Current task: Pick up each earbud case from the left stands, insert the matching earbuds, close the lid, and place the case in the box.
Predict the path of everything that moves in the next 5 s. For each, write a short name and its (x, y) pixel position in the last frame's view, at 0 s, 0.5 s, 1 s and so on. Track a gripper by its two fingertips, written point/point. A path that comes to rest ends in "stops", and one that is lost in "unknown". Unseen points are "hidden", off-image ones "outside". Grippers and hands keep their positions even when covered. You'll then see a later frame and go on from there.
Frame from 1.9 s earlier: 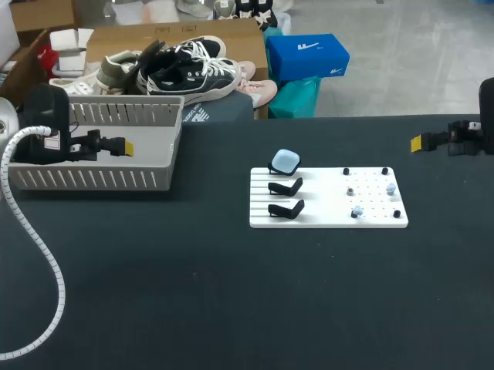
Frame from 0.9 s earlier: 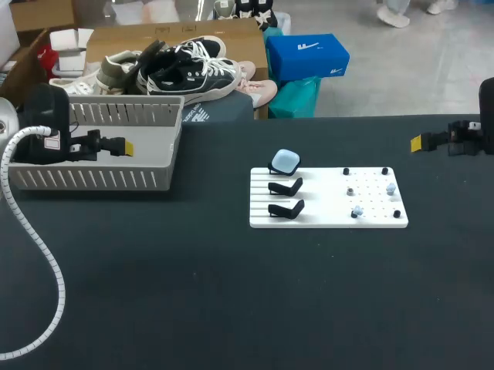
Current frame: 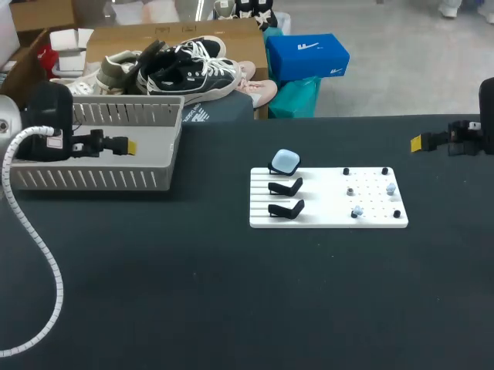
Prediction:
robot's left gripper: (97, 152)/(132, 150) (119, 116)/(148, 128) (171, 109)/(184, 136) (204, 114)/(209, 144) (236, 128)/(235, 156) (254, 139)/(254, 160) (263, 143)/(263, 159) (271, 147)/(271, 165) (275, 152)/(276, 165) (279, 153)/(279, 166) (281, 154)/(281, 168)

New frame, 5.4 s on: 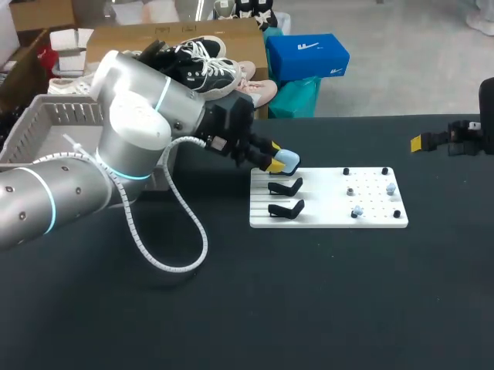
light blue earbud case: (286, 161) (283, 147) (282, 135) (289, 138) (286, 145) (288, 152) (302, 156) (308, 162) (312, 161) stops
robot's left gripper: (282, 155)/(282, 167) (280, 155)/(280, 162) (280, 127)/(278, 135) (286, 136)/(284, 146) (281, 145)/(281, 156) (284, 149)/(285, 159) (298, 155)/(298, 164) (304, 159)/(304, 169) (311, 158)/(310, 168) stops
robot's right gripper: (414, 147)/(448, 149) (414, 147)/(448, 149) (414, 147)/(448, 149) (414, 147)/(448, 149) (414, 147)/(448, 149) (414, 146)/(448, 149) (408, 159)/(442, 159) (389, 177)/(421, 170) (372, 190)/(404, 180) (346, 188)/(378, 175) (329, 174)/(363, 161)

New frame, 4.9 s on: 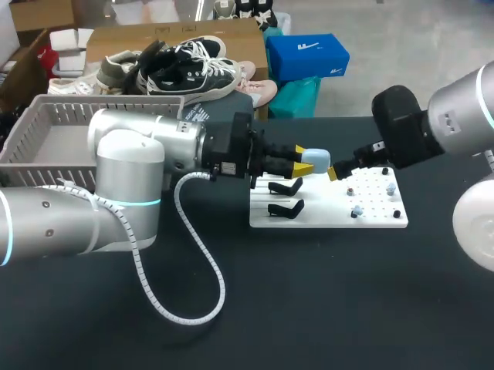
light blue earbud case: (316, 161) (316, 161) (316, 161) (316, 161) (316, 159) (313, 158) (307, 159) stops
robot's left gripper: (312, 158)/(311, 168) (312, 158)/(311, 168) (312, 158)/(311, 168) (312, 158)/(311, 167) (312, 158)/(311, 168) (312, 158)/(311, 168) (303, 156)/(303, 166) (299, 159)/(299, 169) stops
robot's right gripper: (332, 175)/(366, 163) (322, 171)/(356, 159) (319, 169)/(354, 158) (319, 167)/(354, 157) (318, 159)/(353, 149) (329, 143)/(366, 130) (365, 171)/(407, 160) (364, 196)/(408, 184) (376, 182)/(416, 168) (376, 187)/(407, 173) (387, 188)/(407, 180)

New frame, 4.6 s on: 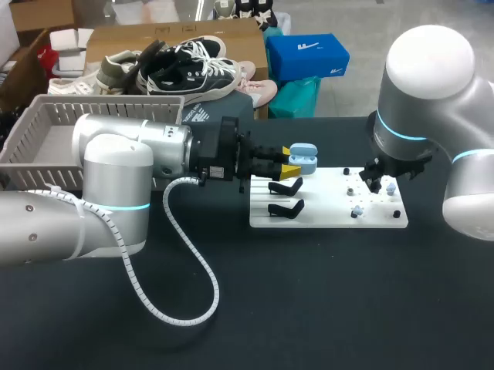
robot's right gripper: (378, 188)/(408, 175) (388, 189)/(407, 181) (388, 191)/(405, 184) (388, 190)/(401, 185) (389, 191)/(401, 186) (389, 193)/(403, 187) (393, 193)/(399, 190) (393, 191)/(400, 189) (397, 179)/(404, 176) (381, 167)/(389, 163) (357, 162)/(365, 159)

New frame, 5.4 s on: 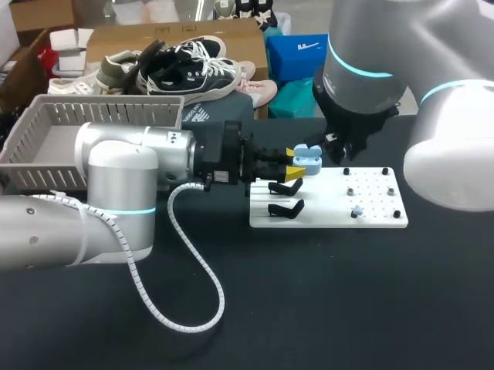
light blue earbud: hidden hidden (337, 152) (332, 152) (326, 153) (322, 152) (316, 150) (312, 150) (310, 152) stops
robot's right gripper: (340, 159)/(348, 156) (339, 158)/(347, 155) (334, 155)/(343, 155) (327, 158)/(336, 159) (324, 156)/(332, 158) (320, 152)/(328, 154) (314, 152)/(322, 153) (309, 150)/(318, 151) (308, 155)/(316, 156) stops

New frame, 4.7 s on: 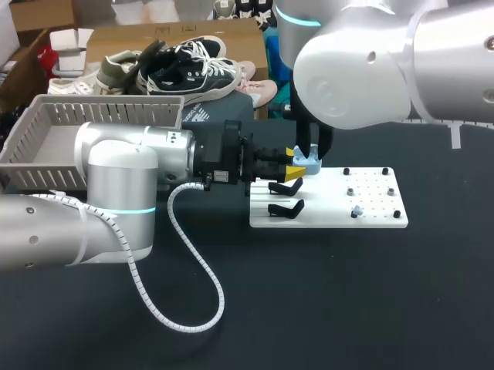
robot's right gripper: (312, 155)/(320, 156) (312, 157)/(320, 158) (313, 156)/(321, 157) (311, 156)/(319, 156) (311, 153)/(319, 153) (311, 153)/(319, 153) (312, 157)/(321, 156) (314, 158)/(322, 157) (312, 159)/(321, 158) (307, 158)/(322, 157) (313, 144)/(334, 147)

